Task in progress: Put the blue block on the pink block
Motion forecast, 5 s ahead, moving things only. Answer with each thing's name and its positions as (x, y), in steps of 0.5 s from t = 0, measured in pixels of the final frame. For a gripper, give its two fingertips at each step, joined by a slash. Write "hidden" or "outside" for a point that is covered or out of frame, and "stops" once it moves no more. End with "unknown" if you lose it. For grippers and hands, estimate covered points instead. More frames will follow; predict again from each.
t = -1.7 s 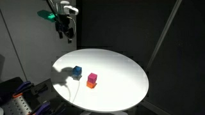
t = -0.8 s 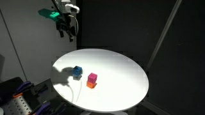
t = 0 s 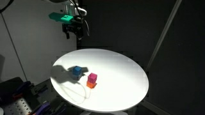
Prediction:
gripper: (78, 43)/(69, 39) (83, 49)/(74, 46) (85, 54)/(76, 51) (85, 57)/(76, 54) (84, 59)/(75, 55) (84, 62)/(75, 59) (85, 65)/(76, 63) (84, 68)/(75, 66) (83, 68)/(74, 66) (83, 69)/(74, 66) (83, 71)/(73, 68)

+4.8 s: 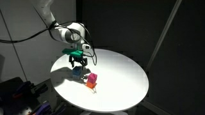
blue block: (77, 71) (78, 70) (78, 70) (79, 68) (82, 63) (84, 58) (88, 56) (90, 56) (92, 57) (93, 59) (94, 62)
gripper: (83, 70)/(74, 67) (82, 72)/(74, 69) (81, 72)/(76, 70) (82, 69)/(77, 67) (84, 63)/(79, 62) (87, 59)/(82, 58) (90, 57)/(85, 55) (92, 56)/(87, 54) (94, 57)/(89, 55) (95, 59)/(90, 57) (97, 63)/(91, 61)

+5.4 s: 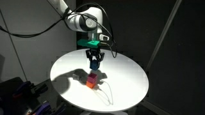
blue block: (94, 65) (93, 69) (93, 71) (93, 72) stops
gripper: (98, 66)/(92, 64) (96, 69)/(90, 68) (96, 71)/(90, 69) (96, 72)/(90, 70) (98, 72)/(88, 69) (99, 70)/(89, 67) (97, 63)/(87, 60) (94, 56)/(84, 53) (89, 53)/(79, 49) (85, 50)/(75, 46) (84, 49)/(75, 45)

